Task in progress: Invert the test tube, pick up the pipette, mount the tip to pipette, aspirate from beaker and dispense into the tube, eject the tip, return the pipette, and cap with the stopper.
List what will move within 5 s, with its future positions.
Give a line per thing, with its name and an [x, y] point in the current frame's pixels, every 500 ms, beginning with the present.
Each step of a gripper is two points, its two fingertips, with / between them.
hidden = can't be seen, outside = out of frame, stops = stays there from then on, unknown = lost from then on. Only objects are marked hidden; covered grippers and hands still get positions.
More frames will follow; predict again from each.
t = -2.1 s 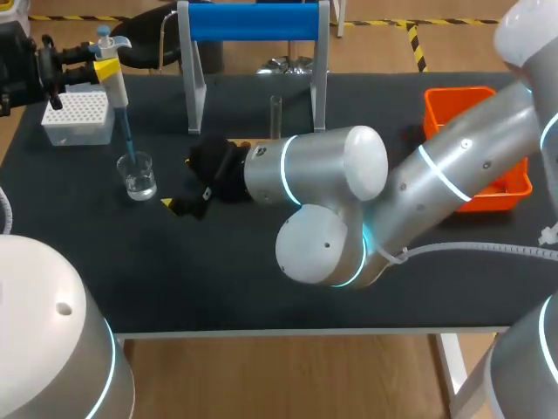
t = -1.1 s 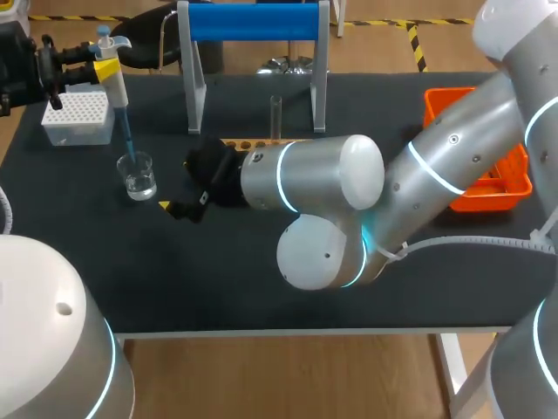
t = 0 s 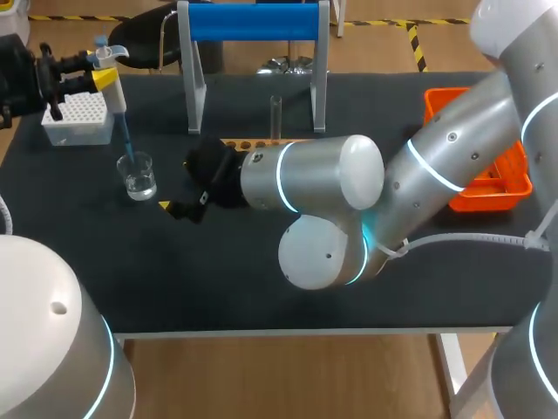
white pipette with blue tip: [114, 95] [118, 106] [119, 110] [119, 113] stops
robot's left gripper: [113, 59]/[116, 69] [116, 70]/[119, 80] [119, 75]/[121, 84] [119, 79]/[121, 87] stops
robot's right gripper: [161, 204]/[183, 169] [161, 204]/[183, 169] [161, 204]/[183, 169] [161, 204]/[183, 169] [161, 204]/[183, 169] [161, 204]/[183, 170] [158, 199]/[179, 163] [153, 160]/[171, 119] [145, 132]/[166, 91] [139, 101]/[164, 65] [125, 74]/[151, 43]

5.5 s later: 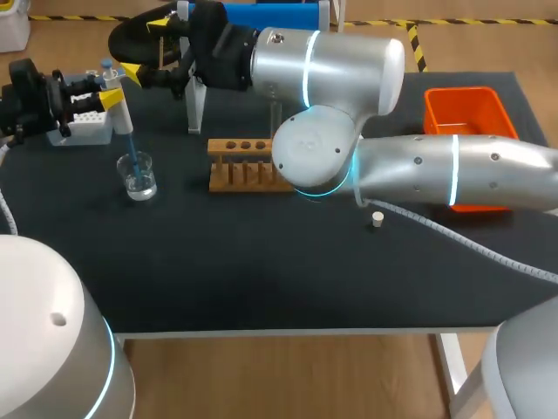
robot's right gripper: [122, 67]/[144, 31] [118, 71]/[129, 34] [126, 68]/[121, 43] [122, 51]/[122, 50] [113, 48]/[113, 48] [98, 47]/[98, 47] [94, 47]/[94, 47] [92, 50]/[92, 50] [90, 53]/[90, 53] [88, 57]/[88, 57] [89, 61]/[89, 61]

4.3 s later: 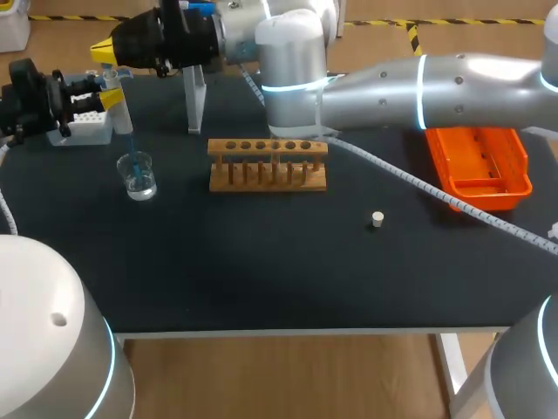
robot's right gripper: [89, 55]/[89, 55] [88, 59]/[88, 59] [90, 63]/[90, 63] [92, 69]/[92, 69] [92, 71]/[92, 71] [97, 48]/[95, 37] [154, 53]/[151, 21] [226, 71]/[223, 38] [286, 93]/[285, 59] [299, 114]/[296, 80] [282, 133]/[280, 102]

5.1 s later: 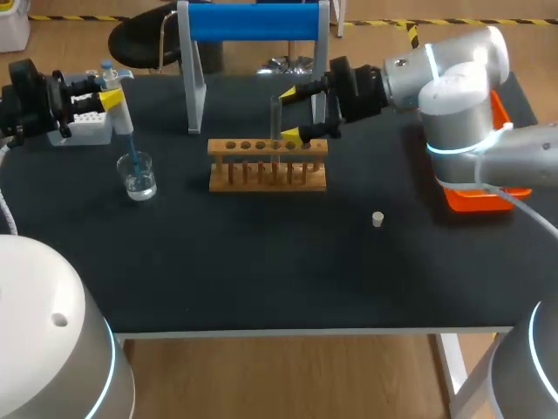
white pipette with blue tip: [120, 116] [120, 116] [120, 116] [120, 116] [120, 116] [120, 116] [120, 116] [120, 116] [120, 112] [127, 95] [133, 79]
robot's left gripper: [119, 82]/[121, 90] [119, 82]/[121, 90] [119, 82]/[121, 90] [119, 82]/[121, 90] [119, 82]/[121, 90] [119, 82]/[121, 90] [119, 82]/[121, 90] [119, 82]/[121, 90] [119, 77]/[121, 86] [121, 62]/[123, 71] [138, 41]/[140, 50]
robot's right gripper: [279, 136]/[277, 105] [268, 140]/[267, 109] [259, 141]/[260, 109] [258, 141]/[260, 108] [263, 138]/[264, 106] [262, 137]/[262, 104] stops

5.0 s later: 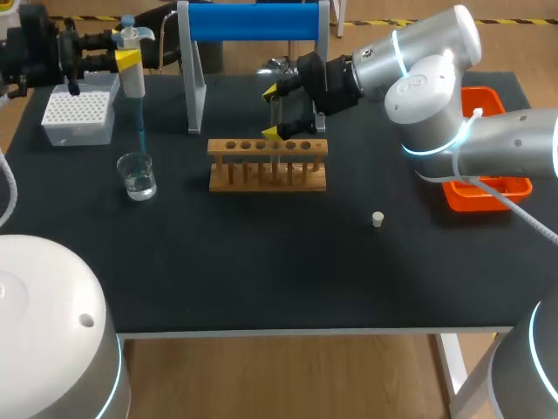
white pipette with blue tip: [133, 79] [163, 52] [208, 24] [241, 12] [257, 7] [264, 6] [271, 6] [277, 7] [277, 9] [277, 13] [277, 16]
robot's left gripper: [138, 41]/[140, 50] [172, 13]/[173, 22] outside outside outside outside outside outside outside outside outside

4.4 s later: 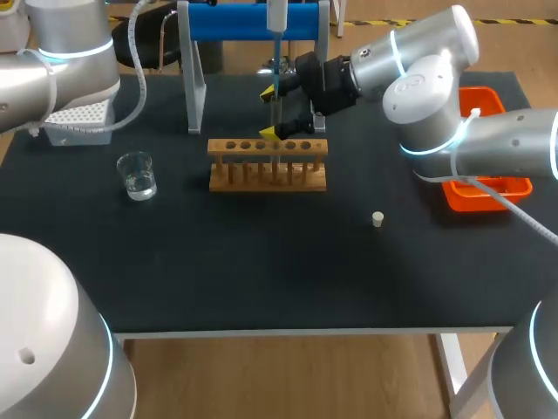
white pipette with blue tip: [277, 12] [277, 15] [277, 19] [276, 20] [275, 20] [278, 22] [277, 24] [277, 26] [279, 30] [279, 34] [279, 38]
robot's left gripper: outside outside outside outside outside outside outside outside outside outside outside/[288, 3]

